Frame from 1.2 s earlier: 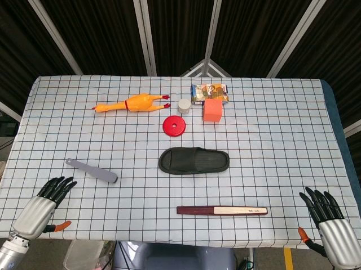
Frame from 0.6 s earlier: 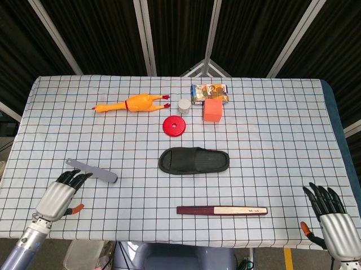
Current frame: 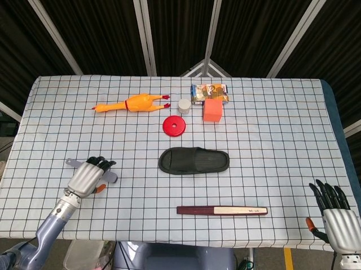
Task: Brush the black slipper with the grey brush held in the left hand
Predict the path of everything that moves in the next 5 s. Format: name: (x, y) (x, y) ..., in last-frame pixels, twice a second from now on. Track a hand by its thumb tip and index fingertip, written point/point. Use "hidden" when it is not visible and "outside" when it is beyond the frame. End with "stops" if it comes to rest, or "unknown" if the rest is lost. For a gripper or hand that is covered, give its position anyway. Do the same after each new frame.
grey brush: (92, 171) (92, 171) (92, 171) (93, 175) (92, 174) (98, 164) (116, 147) (133, 142) (147, 143) (159, 147) (169, 148)
left robot hand: (105, 186)/(116, 163) (107, 183)/(116, 164) (107, 181)/(116, 166) (109, 182)/(115, 169) (108, 181)/(112, 170) (113, 171)/(117, 159) (132, 156)/(136, 145) (149, 151)/(153, 139) (162, 151)/(166, 140) (175, 155)/(179, 144) (185, 157)/(189, 146)
right robot hand: (307, 218)/(310, 183) (307, 217)/(310, 183) (308, 218)/(310, 183) (307, 218)/(309, 183) (307, 219)/(308, 184) (296, 217)/(294, 184) (252, 196)/(239, 174) (208, 194)/(193, 176) (193, 190)/(178, 171) (196, 190)/(181, 172) (195, 198)/(179, 180)

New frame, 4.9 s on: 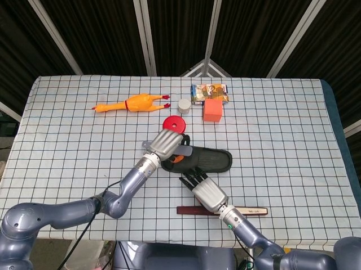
grey brush: (168, 148) (173, 151) (177, 155) (180, 159) (167, 156) (167, 156) (181, 161) (169, 159) (153, 154) (125, 166) (101, 175)
black slipper: (196, 159) (200, 170) stops
left robot hand: (183, 156)/(188, 145) (190, 159)/(193, 147) (193, 165)/(198, 154) (197, 170)/(202, 159) (185, 166)/(189, 155) (185, 167)/(189, 156) (197, 173)/(202, 162) (185, 169)/(190, 158) (170, 164)/(175, 154) (142, 177)/(148, 166) (119, 185)/(124, 174)
right robot hand: (195, 196)/(180, 178) (193, 205)/(175, 188) (193, 203)/(175, 186) (193, 203)/(175, 186) (193, 203)/(176, 186) (192, 204)/(175, 186) (193, 202)/(175, 185) (194, 200)/(177, 182) (197, 195)/(184, 175) (241, 178)/(230, 152) (269, 177)/(261, 151)

